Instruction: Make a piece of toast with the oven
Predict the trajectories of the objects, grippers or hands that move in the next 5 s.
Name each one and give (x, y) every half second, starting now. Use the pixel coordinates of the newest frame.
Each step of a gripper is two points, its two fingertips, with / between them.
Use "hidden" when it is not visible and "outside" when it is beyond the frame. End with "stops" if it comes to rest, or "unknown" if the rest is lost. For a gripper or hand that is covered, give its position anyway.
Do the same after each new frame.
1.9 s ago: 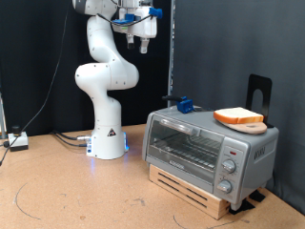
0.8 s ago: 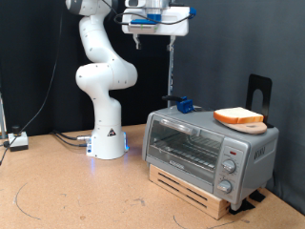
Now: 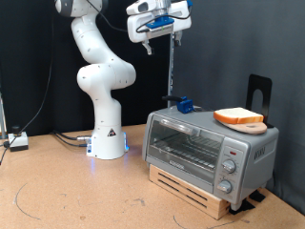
gripper: (153, 53)/(176, 46) (158, 60)/(177, 51) (154, 82)/(173, 72) (156, 88)/(173, 76) (147, 105)/(165, 94) (146, 112)/(163, 99) (145, 127)/(162, 115) (145, 132)/(162, 119) (151, 129)/(166, 115) (147, 132)/(162, 119) (141, 137)/(158, 124)

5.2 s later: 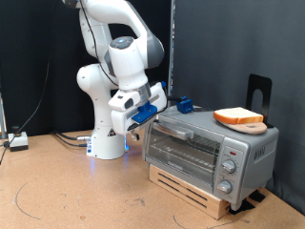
glass oven door with handle: (181, 152) (177, 155) (170, 164) (162, 183) (159, 192) stops
gripper: (138, 138)/(156, 125) (126, 144)/(146, 132) (111, 156)/(133, 146) (102, 164)/(125, 153) (95, 167)/(119, 157) (87, 166)/(111, 156) (110, 143)/(129, 125) (123, 119)/(139, 101) (138, 107)/(150, 89) (165, 84)/(160, 69) (173, 75)/(161, 64)

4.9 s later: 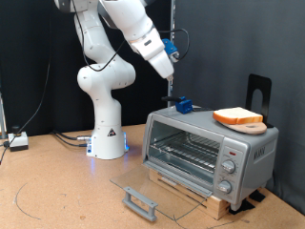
gripper: (169, 78)/(160, 66) (182, 66)/(164, 60) (185, 65)/(167, 60) (184, 68)/(169, 66) (183, 74)/(171, 70) (182, 81)/(170, 77) (182, 89)/(170, 84) (184, 99)/(172, 94) (188, 107)/(175, 101) (191, 108)/(178, 101) (189, 107)/(180, 103)

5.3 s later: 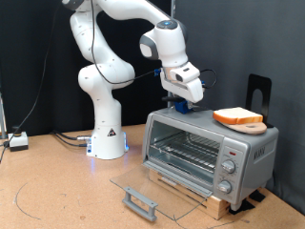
black-handled fork with blue grip block: (183, 105) (183, 105) (183, 105) (183, 105) (183, 105) (184, 104) (186, 96) (182, 91) (166, 94) (152, 97) (163, 100)
gripper: (188, 107)/(180, 103) (188, 107)/(180, 103) (190, 109)/(177, 103) (191, 110)/(177, 103) (188, 109)/(179, 104) (186, 108)/(180, 105) (190, 95)/(184, 94) (187, 93)/(183, 91) (165, 97)/(164, 95) (148, 99)/(147, 97) (160, 98)/(157, 96)

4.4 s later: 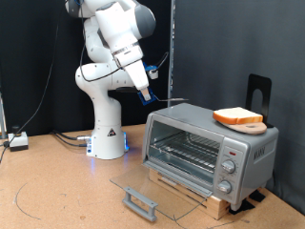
black-handled fork with blue grip block: (150, 96) (161, 99) (172, 102) (172, 105) (176, 108) (184, 107) (193, 103) (202, 106) (210, 109) (212, 108) (205, 107)
slice of bread: (237, 115) (237, 115) (237, 115) (237, 115) (237, 115) (238, 115) (240, 112) (240, 113) (240, 113) (240, 111) (235, 108)
gripper: (148, 99)/(147, 97) (157, 97)/(155, 95) (170, 105)/(167, 101) (170, 108)/(167, 104) (172, 112)/(170, 109) (183, 109)/(181, 106) (189, 106)/(187, 102) (200, 108)/(197, 105) (208, 113)/(204, 109) (210, 112)/(206, 108) (207, 109)/(204, 105)

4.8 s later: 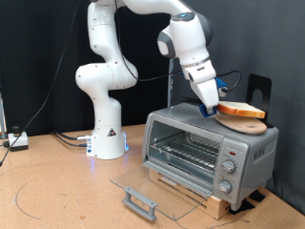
black-handled fork with blue grip block: (211, 108) (196, 107) (182, 105) (167, 104) (149, 105) (131, 106) (135, 119) (140, 132) (145, 142) (154, 143) (163, 143)
slice of bread: (240, 109) (226, 107) (213, 105) (199, 103) (180, 103) (162, 103) (166, 117) (170, 131) (174, 142) (182, 143) (190, 144)
gripper: (209, 112)/(206, 107) (200, 104)/(197, 100) (189, 106)/(187, 102) (162, 109)/(162, 104) (133, 109)/(133, 104) (126, 110)/(125, 105) (117, 129)/(115, 123) (122, 144)/(119, 138) (147, 147)/(142, 141) (166, 147)/(160, 141) (168, 147)/(161, 143)

